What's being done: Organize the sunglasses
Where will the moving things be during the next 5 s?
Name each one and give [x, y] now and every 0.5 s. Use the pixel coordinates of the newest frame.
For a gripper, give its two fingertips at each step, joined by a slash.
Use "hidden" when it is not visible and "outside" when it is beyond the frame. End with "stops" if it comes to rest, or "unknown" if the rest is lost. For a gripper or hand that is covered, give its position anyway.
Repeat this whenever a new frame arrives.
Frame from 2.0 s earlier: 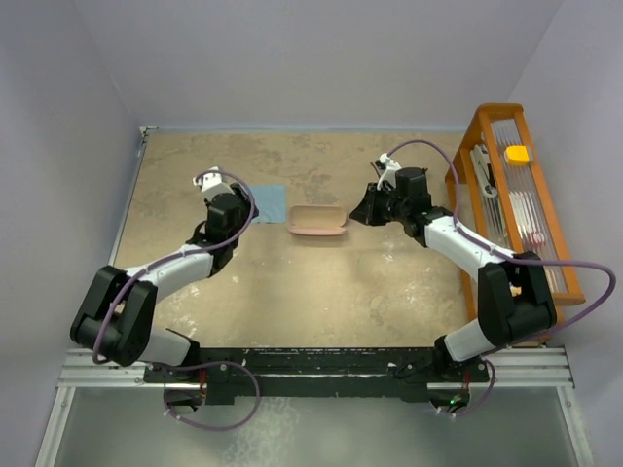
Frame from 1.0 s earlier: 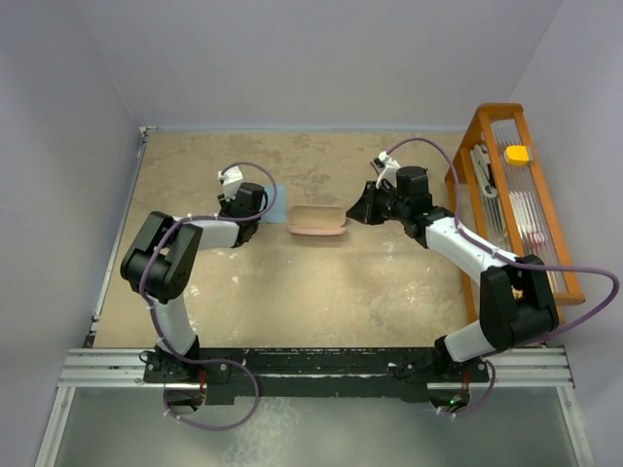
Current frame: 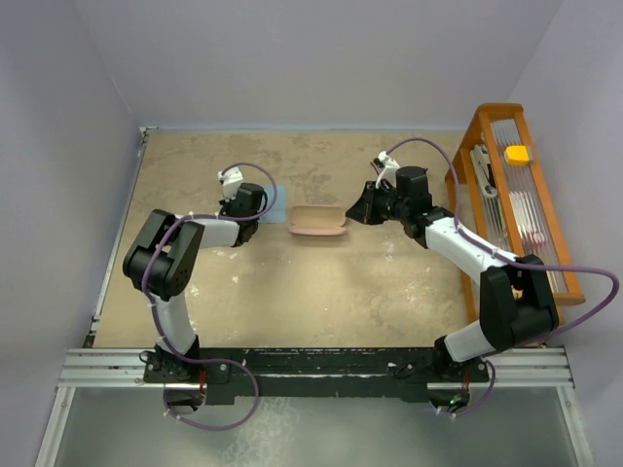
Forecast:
light blue cleaning cloth: [266, 203] [264, 208] [259, 216] [260, 232] [262, 246] [271, 260] [282, 274] [292, 283] stops
robot's left gripper: [239, 213]/[240, 213] [237, 219]/[238, 219] [239, 230]/[240, 229] [243, 249]/[244, 249] [252, 267]/[253, 266] [274, 276]/[275, 276] [292, 287]/[293, 287] [305, 300]/[306, 300] [304, 294]/[313, 293] [293, 287]/[295, 287] [285, 289]/[287, 289]
robot's right gripper: [347, 213]/[347, 213] [346, 214]/[347, 214] [346, 214]/[346, 214] [345, 214]/[346, 214] [346, 212]/[346, 212] [346, 211]/[346, 211] [346, 212]/[346, 212] [346, 212]/[346, 212] [345, 212]/[346, 212] [336, 233]/[336, 233] [330, 266]/[330, 266]

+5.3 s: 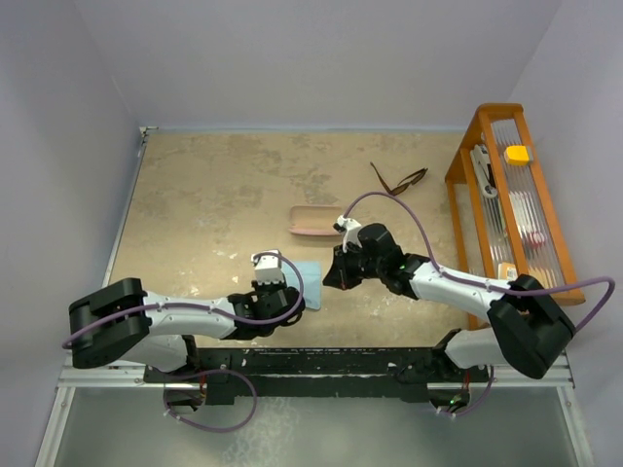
robot's left gripper: [285, 289]/[286, 289] [286, 299]/[287, 299] [276, 304]/[277, 304] [271, 304]/[272, 304] [284, 301]/[285, 301] [271, 309]/[272, 309] [266, 308]/[268, 308] [275, 300]/[276, 300] [271, 306]/[272, 306] [265, 308]/[267, 308] [262, 310]/[263, 309]
robot's right gripper: [324, 281]/[324, 281] [324, 281]/[324, 281] [323, 283]/[323, 283] [322, 285]/[322, 285] [322, 288]/[322, 288] [322, 288]/[322, 288] [321, 290]/[321, 290] [315, 301]/[315, 301] [315, 304]/[315, 304] stops

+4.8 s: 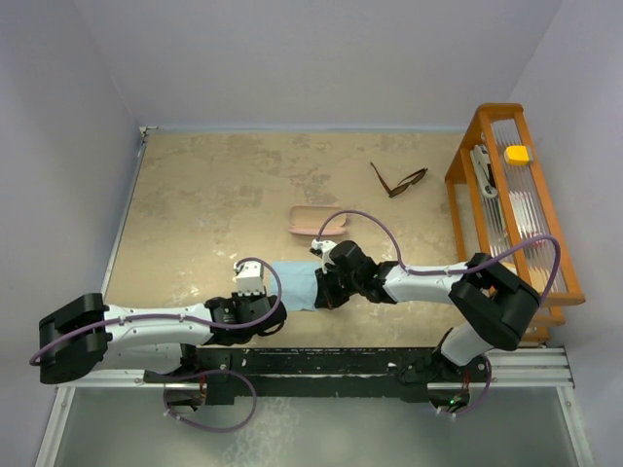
robot's left gripper: [263, 309]/[264, 309] [259, 308]/[262, 308] [263, 283]/[276, 282] [259, 267]/[272, 265] [260, 261]/[270, 259] [265, 259]/[274, 259] [266, 258]/[275, 258] [270, 259]/[278, 259] stops
robot's right gripper: [317, 305]/[317, 305] [329, 310]/[329, 310] [332, 310]/[333, 309] [320, 290]/[323, 288] [320, 278]/[324, 277] [322, 265]/[327, 263] [321, 268]/[326, 266] [317, 262]/[322, 260] stops

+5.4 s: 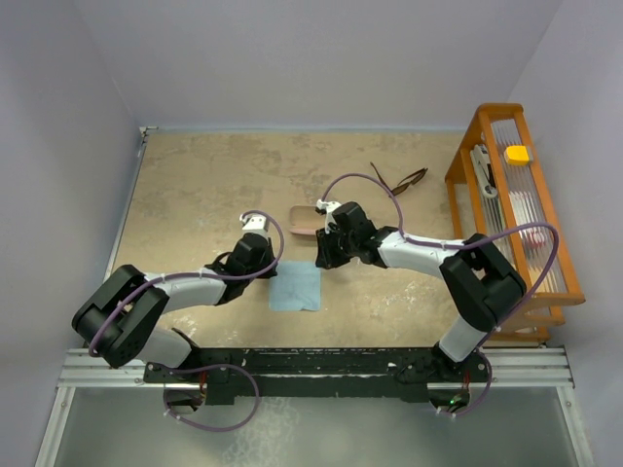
robot's right gripper: [317, 264]/[321, 262] [316, 264]/[321, 263] [315, 262]/[319, 260] [315, 261]/[319, 259] [314, 261]/[317, 260] [314, 263]/[314, 263] [314, 264]/[314, 264] [313, 264]/[313, 264] [315, 272]/[315, 272] stops

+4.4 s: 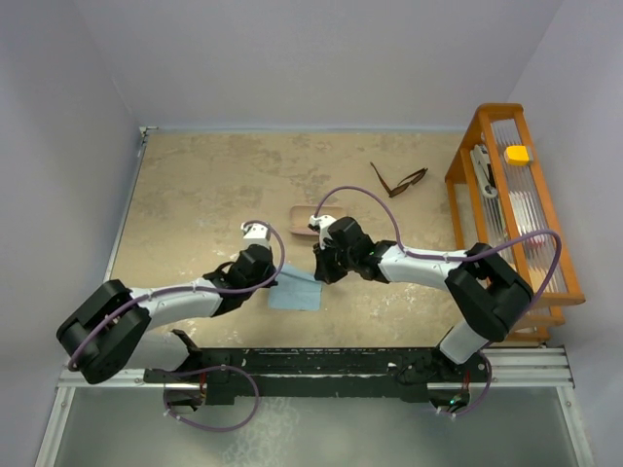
robot's left gripper: [272, 269]/[274, 269] [272, 260]/[275, 261] [277, 258]/[283, 259] [279, 259]/[286, 260] [281, 260]/[285, 260] [282, 259]/[283, 259] [278, 260]/[279, 260] [277, 264]/[279, 264] [277, 271]/[279, 272] stops

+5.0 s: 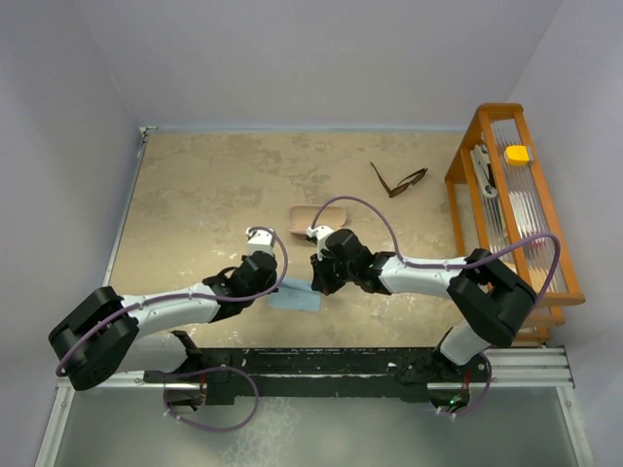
robot's left gripper: [273, 274]/[274, 274] [273, 277]/[274, 277] [275, 278]/[276, 278] [274, 278]/[276, 278] [274, 280]/[277, 280] [275, 279]/[279, 280] [275, 279]/[278, 279] [273, 282]/[278, 283] [272, 288]/[277, 289] stops
robot's right gripper: [312, 287]/[312, 287] [314, 290]/[314, 290] [314, 292]/[314, 292] [314, 296]/[314, 296] [312, 297]/[312, 297] [312, 299]/[312, 299] stops

